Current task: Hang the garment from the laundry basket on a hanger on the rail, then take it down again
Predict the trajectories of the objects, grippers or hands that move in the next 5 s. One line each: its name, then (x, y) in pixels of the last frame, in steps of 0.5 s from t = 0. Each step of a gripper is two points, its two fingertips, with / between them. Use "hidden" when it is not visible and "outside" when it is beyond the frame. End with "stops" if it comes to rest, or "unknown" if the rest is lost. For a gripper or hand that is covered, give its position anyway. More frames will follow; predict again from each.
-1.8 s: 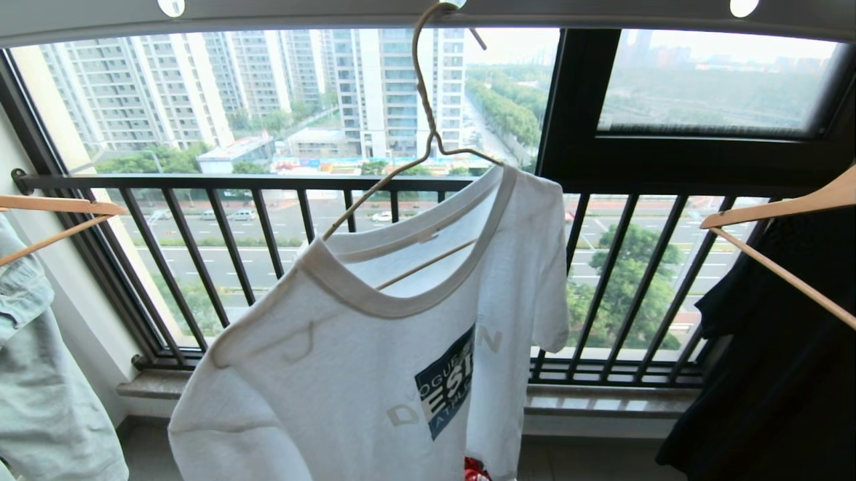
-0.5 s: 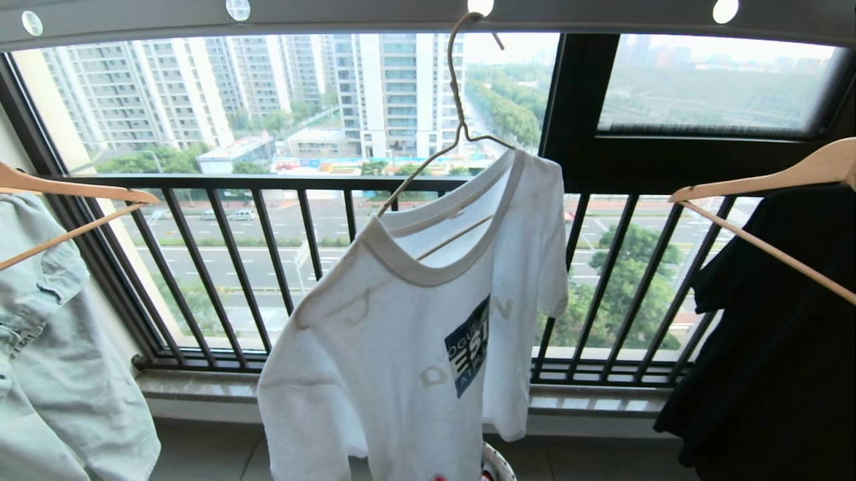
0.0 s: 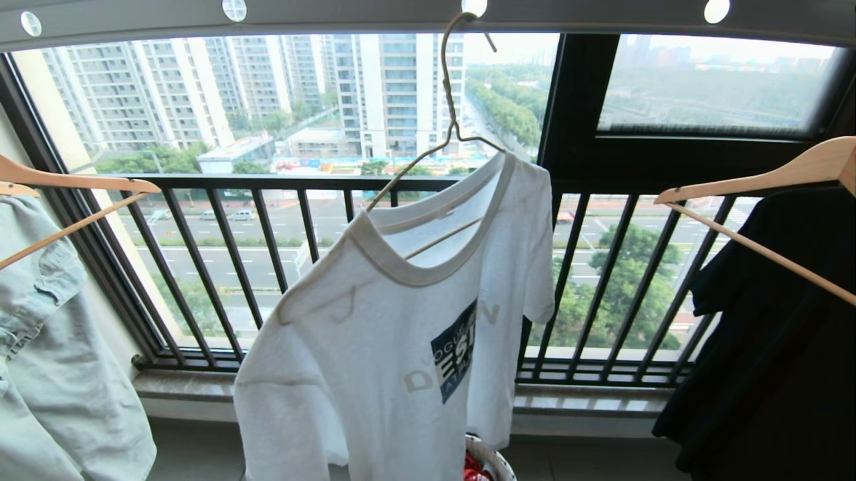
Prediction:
white printed T-shirt: (396, 334) (372, 350) (376, 355) (383, 356) (394, 346) (396, 342) (387, 346) (379, 351) (393, 354) (405, 350) (412, 343)
beige wire hanger: (425, 190) (408, 202) (409, 208) (414, 210) (425, 203) (427, 200) (418, 204) (410, 209) (416, 216) (427, 213) (434, 206)
robot's left gripper: outside outside outside outside outside outside outside outside outside outside (128, 282)/(128, 284)

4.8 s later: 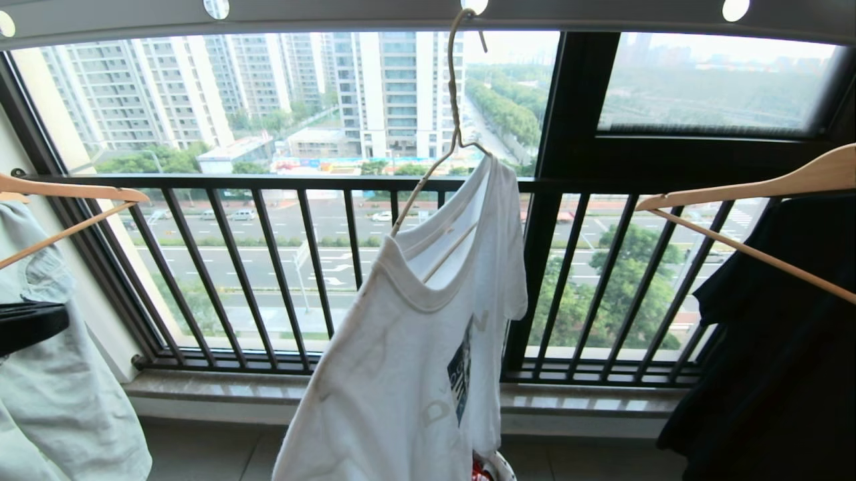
white printed T-shirt: (411, 345) (414, 340) (416, 338) (407, 347) (405, 351) (419, 348) (397, 340) (373, 331) (343, 328) (293, 337) (292, 353)
beige wire hanger: (433, 208) (435, 203) (435, 200) (425, 209) (423, 218) (434, 210) (417, 199) (397, 186) (366, 174) (305, 182) (292, 218)
robot's left gripper: (62, 305)/(62, 308) (200, 242)/(201, 244) (319, 189)/(358, 202) (372, 154)/(447, 167) (397, 139)/(480, 149) (430, 143)/(483, 150) (451, 140)/(456, 141) (433, 125)/(438, 126) (412, 104)/(418, 104) (361, 87)/(367, 87) (324, 131)/(330, 132)

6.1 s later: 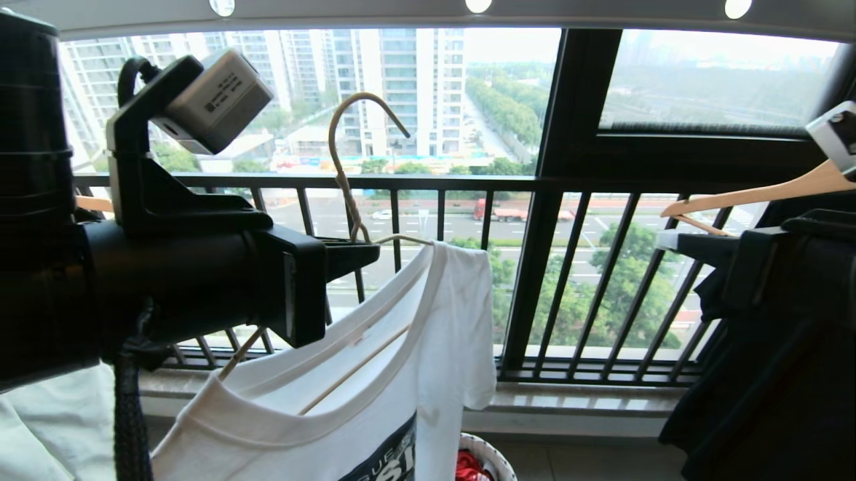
white printed T-shirt: (348, 394) (377, 394) (398, 391) (406, 383) (415, 376) (415, 371) (417, 367) (436, 364) (436, 357) (421, 359) (443, 379)
beige wire hanger: (328, 318) (369, 322) (399, 322) (412, 315) (416, 304) (412, 298) (410, 295) (421, 299) (417, 296) (409, 293) (424, 279)
robot's left gripper: (374, 242)/(379, 244) (419, 261)/(424, 262) (427, 245)/(432, 246) (436, 253)/(441, 254) (438, 239)/(444, 240) (443, 237)/(448, 238) (439, 231)/(444, 231) (437, 240)/(442, 241) (435, 236)/(440, 237) (426, 232)/(432, 233) (425, 225)/(430, 226)
robot's right gripper: (663, 244)/(665, 244) (541, 252)/(562, 248) (485, 276)/(540, 263) (462, 273)/(531, 258) (459, 279)/(533, 264) (457, 279)/(532, 264) (492, 257)/(536, 251) (538, 232)/(540, 232) (551, 222)/(552, 222) (540, 233)/(541, 233) (534, 242)/(535, 242)

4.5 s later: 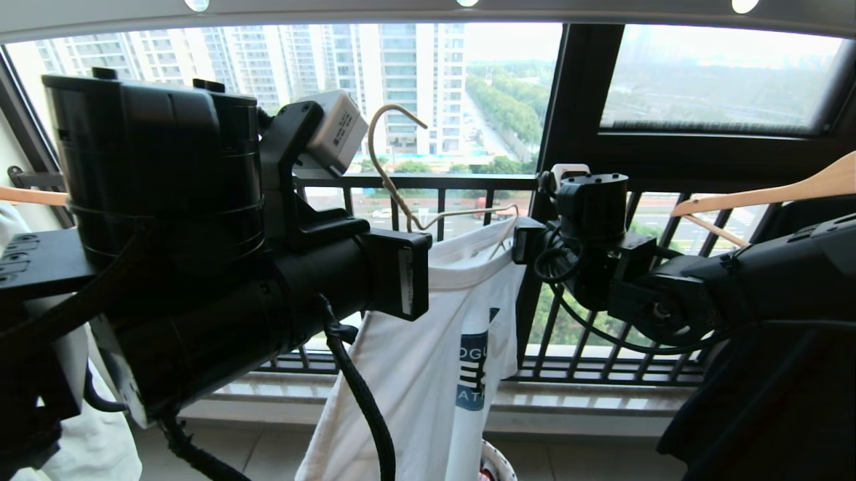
white printed T-shirt: (420, 358) (441, 377) (465, 401) (478, 376) (461, 400) (464, 420) (464, 426) (461, 425) (454, 421) (455, 433) (456, 450)
beige wire hanger: (408, 294) (423, 280) (440, 267) (431, 275) (409, 295) (399, 304) (397, 305) (397, 304) (394, 302) (386, 295) (373, 305)
robot's left gripper: (427, 232)/(433, 233) (424, 223)/(429, 224) (444, 230)/(449, 230) (433, 239)/(437, 239) (416, 261)/(420, 262) (410, 266)/(413, 267) (409, 263)/(413, 265) (409, 264)/(413, 265) (407, 261)/(411, 263) (400, 260)/(404, 262) (391, 248)/(395, 249)
robot's right gripper: (540, 233)/(542, 233) (536, 241)/(537, 241) (497, 273)/(498, 273) (483, 291)/(484, 290) (483, 312)/(484, 312) (484, 333)/(485, 332) (484, 343)/(485, 343) (468, 352)/(496, 339) (460, 352)/(499, 332) (468, 365)/(502, 331) (459, 365)/(488, 327)

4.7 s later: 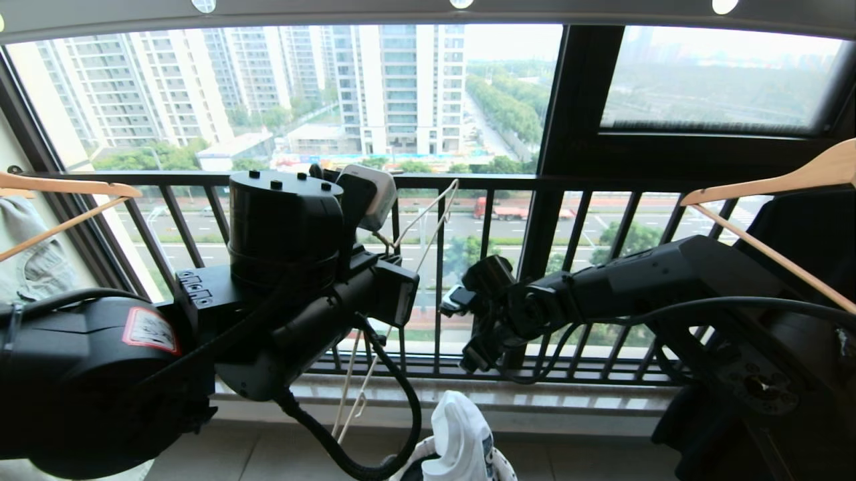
beige wire hanger: (383, 293) (369, 311) (360, 341) (342, 359) (301, 354) (287, 332) (325, 279) (359, 233) (386, 203) (412, 178) (417, 164)
robot's left gripper: (397, 255)/(401, 256) (387, 257)/(392, 259) (378, 279)/(382, 281) (371, 341)/(375, 344) (334, 356)/(338, 360) (255, 304)/(259, 306) (311, 254)/(315, 256) (406, 181)/(411, 182) (438, 149)/(444, 151) (449, 129)/(454, 131) (453, 126)/(458, 129)
robot's right gripper: (465, 366)/(496, 329) (462, 366)/(495, 330) (487, 382)/(535, 353) (502, 356)/(554, 329) (535, 336)/(544, 332) (548, 326)/(549, 325) (546, 329)/(547, 328) (538, 331)/(539, 331) stops

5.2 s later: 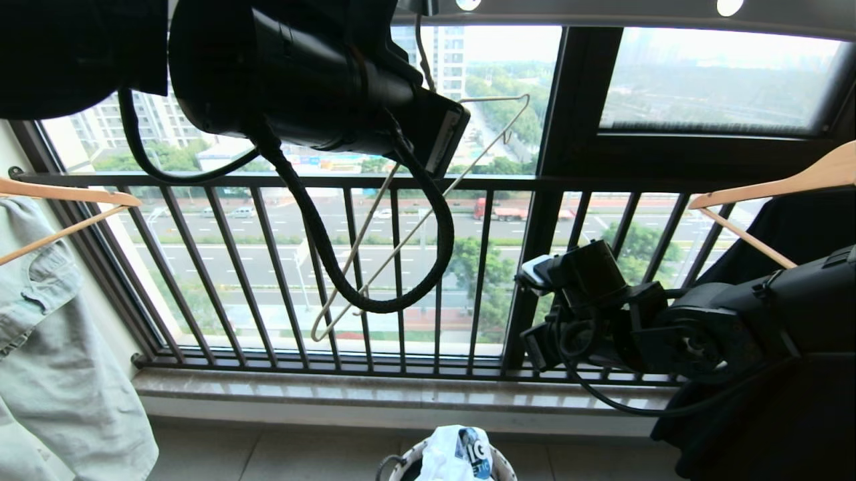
beige wire hanger: (415, 159) (418, 157) (417, 160) (414, 177) (425, 200) (457, 205) (490, 210) (501, 204) (499, 195) (499, 205) (480, 210)
robot's left gripper: (444, 125)/(448, 127) (442, 118)/(446, 120) (443, 130)/(447, 133) (433, 130)/(448, 138) (405, 109)/(464, 135) (330, 99)/(420, 121) (233, 169)/(287, 187) (169, 268)/(172, 269) (25, 350)/(28, 352) outside outside
robot's right gripper: (537, 338)/(538, 337) (537, 339)/(538, 338) (536, 339)/(537, 339) (537, 340)/(537, 340) (539, 339)/(540, 338) (541, 340)/(542, 339) (545, 342)/(546, 342) (614, 364)/(615, 364) (736, 385)/(738, 385) outside outside

